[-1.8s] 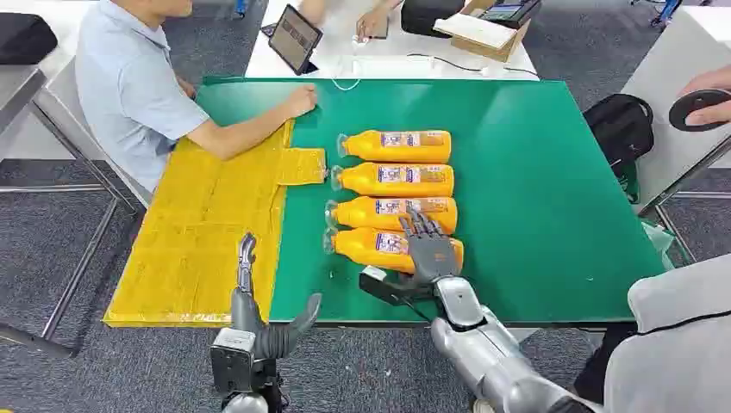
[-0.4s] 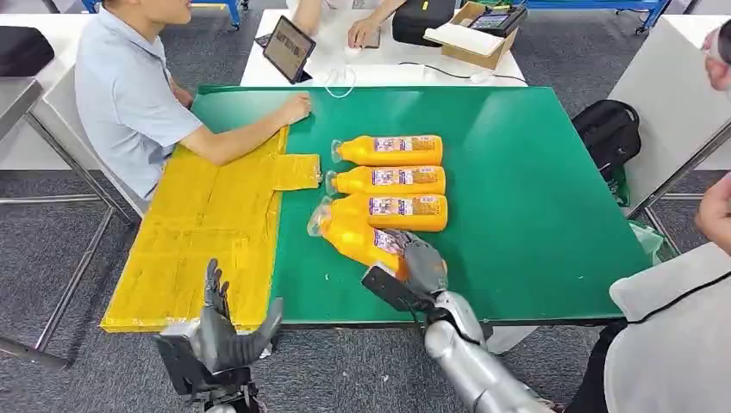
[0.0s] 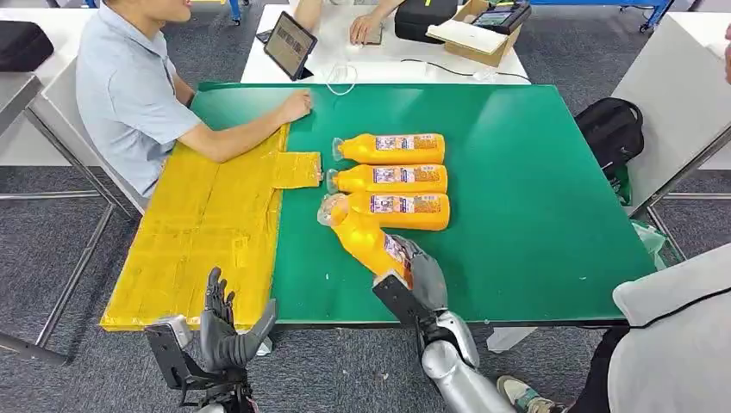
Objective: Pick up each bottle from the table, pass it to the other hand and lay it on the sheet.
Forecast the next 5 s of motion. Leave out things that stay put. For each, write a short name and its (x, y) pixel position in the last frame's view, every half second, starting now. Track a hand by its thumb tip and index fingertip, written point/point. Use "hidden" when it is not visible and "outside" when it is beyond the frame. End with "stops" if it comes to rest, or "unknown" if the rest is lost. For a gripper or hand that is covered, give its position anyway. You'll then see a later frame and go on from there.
orange detergent bottle: (368, 242) (340, 253) (297, 285) (285, 288) (272, 290) (250, 283) (213, 260) (199, 257) (209, 254) (215, 249) (213, 249)
orange detergent bottle: (389, 210) (391, 209) (391, 209) (391, 209) (391, 209) (391, 209) (391, 209) (391, 209) (394, 210) (401, 222) (408, 240)
left robot hand: (273, 300)/(216, 268) (312, 314)/(267, 258) (318, 314)/(266, 269) (301, 303)/(267, 263) (285, 293)/(267, 257) (265, 282)/(250, 247) (238, 270)/(207, 233) (243, 265)/(210, 230) (256, 250)/(238, 220) (247, 243)/(217, 213) (227, 250)/(169, 216)
right robot hand: (385, 277)/(389, 235) (348, 291)/(364, 244) (338, 318)/(320, 268) (323, 335)/(309, 267) (308, 351)/(299, 266) (309, 359)/(306, 259) (333, 357)/(339, 242) (343, 347)/(350, 232) (341, 340)/(347, 235) (351, 326)/(362, 233) (371, 303)/(391, 225)
seated person's hand: (305, 92)/(312, 105) (306, 89)/(313, 102) (306, 89)/(313, 102) (306, 89)/(313, 102) (306, 89)/(313, 102) (307, 89)/(313, 101) (308, 88)/(315, 101) (307, 89)/(314, 101) (312, 92)/(318, 104) (327, 134)/(333, 147) (348, 201)/(351, 216)
standing person's left hand with red bracelet: outside outside outside outside outside (683, 178)/(668, 187) (576, 135)/(553, 142) (536, 124)/(511, 133) (582, 116)/(551, 124) outside outside

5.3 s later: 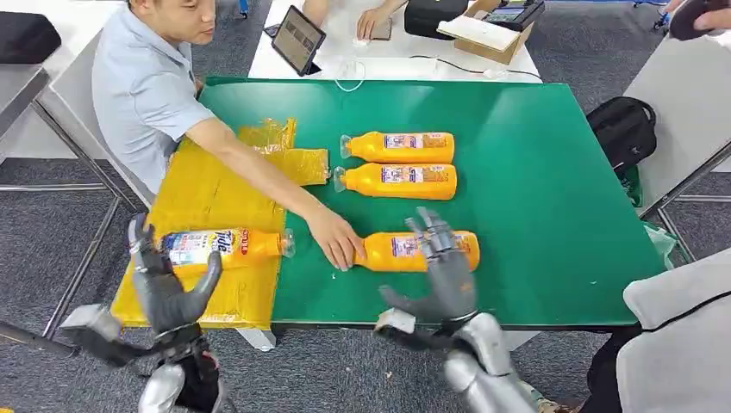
orange detergent bottle: (211, 249) (216, 232) (232, 171) (244, 134) stops
orange detergent bottle: (412, 251) (413, 255) (414, 250) (417, 245) (415, 242) (394, 243) (350, 253) (292, 282) (267, 293) (260, 285) (253, 274)
left robot hand: (216, 253)/(139, 217) (202, 266)/(110, 226) (216, 269)/(124, 224) (231, 272)/(142, 223) (242, 275)/(161, 222) (259, 287)/(188, 238) (288, 308)/(230, 264) (313, 320)/(253, 275) (307, 312)/(271, 252) (299, 301)/(263, 261) (289, 282)/(238, 259)
right robot hand: (383, 290)/(409, 220) (426, 279)/(442, 216) (429, 276)/(446, 214) (432, 270)/(451, 214) (433, 264)/(448, 220) (418, 273)/(426, 229) (376, 295)/(381, 248) (327, 316)/(321, 270) (304, 332)/(292, 283) (294, 334)/(290, 275) (285, 336)/(303, 262)
seated person's hand: (360, 241)/(362, 257) (357, 213)/(359, 232) (314, 157)/(317, 174) (293, 120)/(297, 137) (303, 133)/(307, 149) (308, 157)/(312, 169) stops
standing person's left hand with red bracelet: outside outside outside outside outside outside outside (729, 173)/(720, 194) outside outside (708, 143)/(685, 174)
standing person's right hand: (696, 24)/(669, 8) (656, 71)/(627, 57) (650, 67)/(635, 48) (640, 75)/(631, 55) (651, 61)/(631, 55) (692, 40)/(670, 33) (708, 74)/(698, 40) outside outside outside outside
background person's hand: (359, 24)/(362, 39) (359, 24)/(362, 39) (359, 24)/(362, 39) (358, 26)/(362, 41) (355, 30)/(359, 44) (353, 30)/(356, 43) (353, 21)/(353, 34) (350, 8)/(341, 18) (340, 16)/(341, 28) (331, 6)/(321, 13) (331, 7)/(319, 14)

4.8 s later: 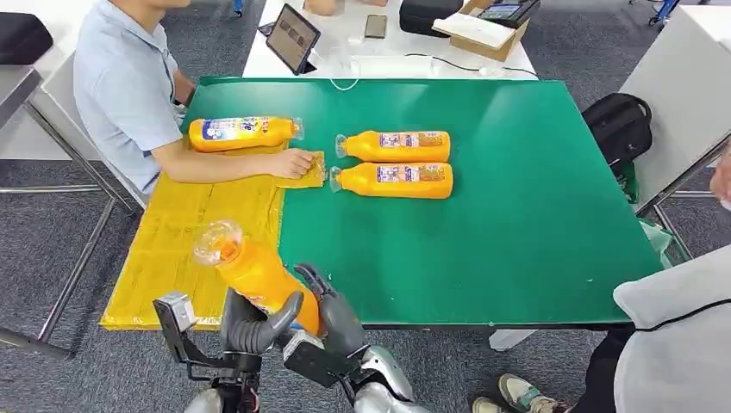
orange detergent bottle: (260, 281) (242, 265) (206, 253) (227, 250) (235, 253) (241, 257) (247, 261) (244, 258) (240, 256) (236, 256) (229, 210)
orange detergent bottle: (394, 180) (394, 180) (394, 180) (393, 182) (394, 183) (394, 184) (395, 185) (400, 219) (403, 254) (396, 260) (396, 255)
left robot hand: (299, 293)/(247, 265) (273, 266)/(224, 251) (228, 270)/(179, 238) (248, 265)/(223, 226) (257, 265)/(238, 219) (265, 268)/(245, 213) (273, 270)/(252, 208) (244, 256)/(183, 199) (212, 244)/(110, 194) (199, 261)/(93, 213) (211, 262)/(110, 213)
right robot hand: (287, 337)/(296, 267) (283, 335)/(314, 256) (371, 301)/(394, 221) (397, 297)/(415, 225) (393, 301)/(409, 232) (382, 308)/(397, 239) (371, 314)/(384, 246) (372, 316)/(387, 245) (379, 311)/(398, 239) (402, 281)/(422, 218) (410, 276)/(425, 216)
seated person's hand: (310, 154)/(313, 167) (310, 154)/(313, 167) (312, 153)/(314, 165) (310, 157)/(312, 168) (320, 160)/(326, 171) (334, 163)/(343, 174) (348, 166)/(360, 177) (350, 200)/(359, 216) (340, 234)/(347, 252) (296, 232)/(304, 248) (279, 193)/(286, 209)
standing person's left hand with red bracelet: (726, 163)/(714, 181) (680, 112)/(642, 163) (580, 103)/(547, 116) (555, 118)/(529, 133) (598, 101)/(577, 119) (657, 76)/(642, 99) (717, 51)/(707, 78) outside outside outside outside
standing person's right hand: outside outside outside outside outside outside outside outside outside (667, 56)/(644, 33) (648, 74)/(627, 54)

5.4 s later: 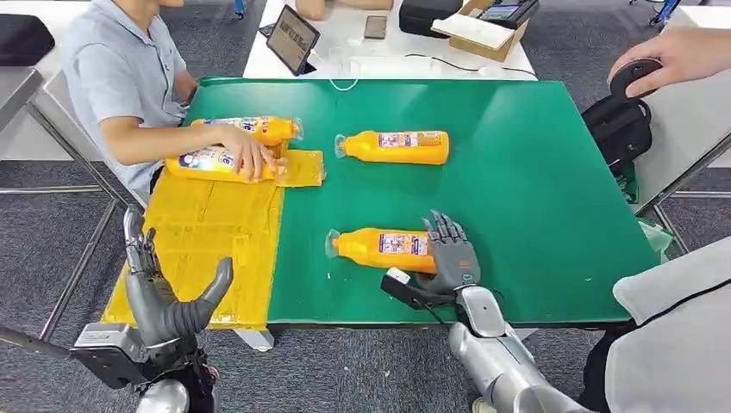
orange detergent bottle: (396, 249) (397, 241) (398, 235) (370, 222) (332, 227) (303, 245) (277, 264) (251, 271) (232, 252) (223, 234) (227, 247)
left robot hand: (226, 259)/(131, 209) (243, 260)/(158, 200) (254, 262)/(177, 198) (281, 283)/(228, 229) (310, 311)/(269, 243) (311, 308)/(271, 246) (304, 296)/(265, 248) (289, 283)/(250, 248) (264, 267)/(215, 242) (250, 255)/(198, 231) (256, 262)/(228, 226)
right robot hand: (412, 276)/(424, 219) (411, 269)/(418, 221) (413, 261)/(421, 219) (388, 264)/(399, 221) (342, 277)/(363, 223) (317, 299)/(335, 233) (297, 324)/(309, 246) (281, 342)/(294, 256) (327, 321)/(356, 222) (402, 295)/(441, 192) (418, 283)/(450, 195)
seated person's hand: (271, 154)/(275, 171) (242, 228)/(244, 240) (244, 228)/(247, 240) (242, 227)/(244, 240) (242, 226)/(244, 239) (229, 223)/(228, 240) (213, 219)/(208, 241) (190, 213)/(183, 240) (172, 207)/(169, 234) stops
standing person's left hand with red bracelet: outside outside outside outside outside outside outside outside (586, 133)/(551, 156) (531, 139)/(500, 150) (534, 151)/(508, 163)
standing person's right hand: (628, 91)/(610, 75) (617, 102)/(608, 78) (679, 36)/(649, 40) outside outside outside outside outside outside outside outside

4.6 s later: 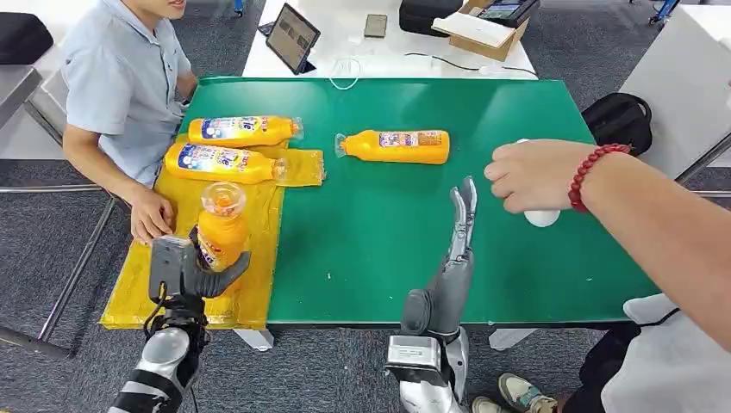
orange detergent bottle: (222, 232) (228, 251) (242, 249) (244, 256) (241, 256) (230, 244) (212, 214) (206, 197) stops
orange detergent bottle: (395, 147) (395, 147) (399, 151) (410, 176) (410, 235) (405, 266) (404, 267) (404, 265) (405, 264) (407, 259) (409, 254)
left robot hand: (248, 253)/(195, 229) (258, 265)/(236, 225) (272, 267)/(256, 213) (286, 273)/(266, 210) (275, 259)/(230, 186) (242, 243)/(170, 167) (228, 243)/(143, 168) (236, 255)/(156, 178) (249, 273)/(184, 192) (252, 277)/(189, 198) (255, 281)/(194, 204)
right robot hand: (415, 292)/(455, 189) (419, 281)/(449, 196) (403, 287)/(427, 209) (404, 293)/(429, 217) (395, 291)/(442, 214) (382, 282)/(418, 212) (389, 286)/(401, 225) (399, 291)/(404, 232) (404, 289)/(408, 230) (411, 284)/(419, 231) (418, 279)/(430, 231)
seated person's hand: (170, 209)/(170, 233) (168, 210)/(169, 234) (304, 163)/(299, 186) (369, 180)/(360, 201) (357, 233)/(356, 254) (309, 240)/(309, 262) (269, 210)/(267, 234) (244, 156)/(245, 177) (219, 89)/(226, 104) (221, 91)/(228, 105) (223, 94)/(229, 107)
standing person's left hand with red bracelet: (523, 143)/(495, 153) (537, 153)/(512, 165) (615, 102)/(580, 112) outside outside outside outside outside outside outside outside
standing person's right hand: outside outside outside outside outside (682, 76)/(652, 55) (683, 85)/(657, 60) (691, 81)/(672, 54) (705, 65)/(691, 39) (697, 66)/(692, 39) (690, 67)/(693, 40)
background person's hand: outside outside (333, 9)/(321, 16) outside outside outside (344, 24)/(353, 38) (343, 23)/(351, 37) (340, 22)/(348, 35) (337, 24)/(345, 37) (333, 27)/(342, 39)

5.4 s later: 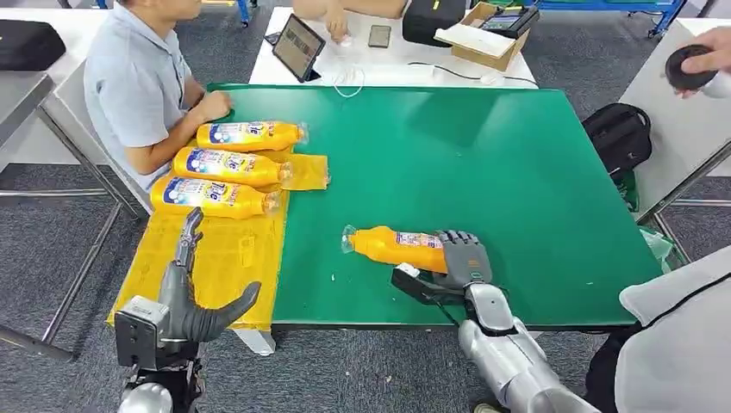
orange detergent bottle: (410, 250) (361, 262) (313, 275) (270, 284) (256, 283) (257, 286) (248, 269) (209, 239) (199, 228) (214, 239) (209, 240)
left robot hand: (257, 284)/(198, 209) (275, 295)/(225, 222) (292, 305)/(252, 236) (304, 313)/(272, 246) (296, 306)/(266, 248) (298, 298)/(271, 260) (285, 277)/(244, 252) (247, 246)/(193, 230) (229, 235)/(185, 216) (230, 253)/(214, 215) (222, 264)/(209, 217)
right robot hand: (424, 275)/(439, 232) (389, 293)/(392, 245) (354, 311)/(346, 258) (322, 326)/(305, 269) (307, 329)/(292, 270) (299, 334)/(292, 272) (279, 335)/(288, 263) (284, 333)/(296, 256) (289, 326)/(303, 249) (293, 315)/(307, 245) (296, 314)/(310, 246)
standing person's left hand with red bracelet: outside outside outside (729, 183)/(724, 202) outside (725, 170)/(707, 194) (703, 164)/(671, 202) (628, 139)/(587, 164) (573, 123)/(530, 141) (570, 118)/(532, 138) (586, 113)/(551, 132)
standing person's right hand: (684, 67)/(693, 40) outside outside outside outside outside (699, 152)/(681, 181) (711, 121)/(697, 145) (718, 103)/(706, 123) outside (704, 92)/(715, 82)
background person's hand: (330, 29)/(339, 41) (330, 24)/(338, 36) (329, 19)/(337, 31) (328, 14)/(335, 27) stops

